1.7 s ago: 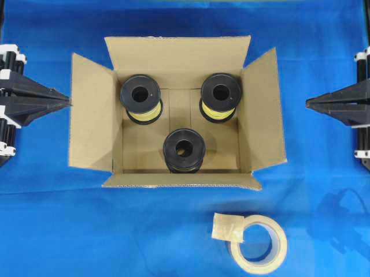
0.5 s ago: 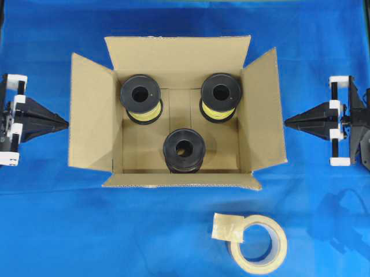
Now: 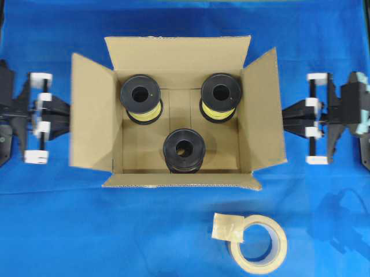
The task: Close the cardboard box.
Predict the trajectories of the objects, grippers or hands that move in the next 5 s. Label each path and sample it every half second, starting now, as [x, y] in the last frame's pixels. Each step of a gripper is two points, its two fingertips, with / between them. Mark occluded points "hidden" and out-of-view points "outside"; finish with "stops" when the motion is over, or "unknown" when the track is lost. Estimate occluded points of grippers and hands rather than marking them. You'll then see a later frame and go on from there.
cardboard box: [178, 113] [180, 113] [181, 113] [181, 110] [181, 106] [181, 102] stops
robot's left gripper: [89, 121]/[89, 123] [146, 118]/[146, 120] [155, 113]/[155, 115] [161, 114]/[161, 117] [193, 79]/[193, 81] [199, 63]/[200, 65] [199, 66]/[200, 68] [198, 67]/[198, 69] [197, 68]/[197, 70] stops
robot's right gripper: [268, 124]/[268, 119] [222, 121]/[222, 116] [208, 122]/[208, 118] [208, 124]/[208, 119] [208, 124]/[208, 120] [208, 124]/[208, 120] [208, 124]/[208, 120] [221, 131]/[221, 126] [265, 213]/[262, 207] [259, 229]/[257, 224] [247, 169]/[246, 164]

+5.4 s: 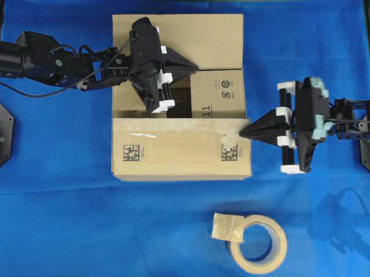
cardboard box: [181, 98] [181, 98] [180, 99] [180, 99] [180, 102] [180, 108] [180, 115] [181, 124] stops
robot's left gripper: [195, 69]/[196, 71] [196, 68]/[196, 71] [202, 51]/[203, 53] outside outside/[178, 2] [183, 10]/[184, 12] [185, 44]/[185, 46] [176, 86]/[176, 88] [165, 101]/[165, 103] [166, 101]/[166, 103] [167, 98]/[168, 100]
robot's right gripper: [243, 137]/[243, 132] [239, 138]/[240, 134] [238, 137]/[238, 132] [237, 136]/[238, 132] [237, 135]/[237, 131] [237, 134]/[237, 130] [237, 133]/[237, 128] [236, 130]/[236, 126] [236, 127]/[236, 123] [236, 117]/[236, 112] [237, 117]/[237, 113]

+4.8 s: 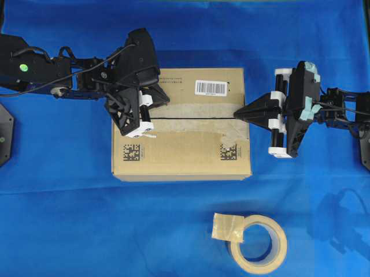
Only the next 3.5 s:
robot's left gripper: [167, 100]/[168, 102] [157, 100]/[158, 102] [137, 111]/[138, 114] [134, 119]/[134, 121] stops

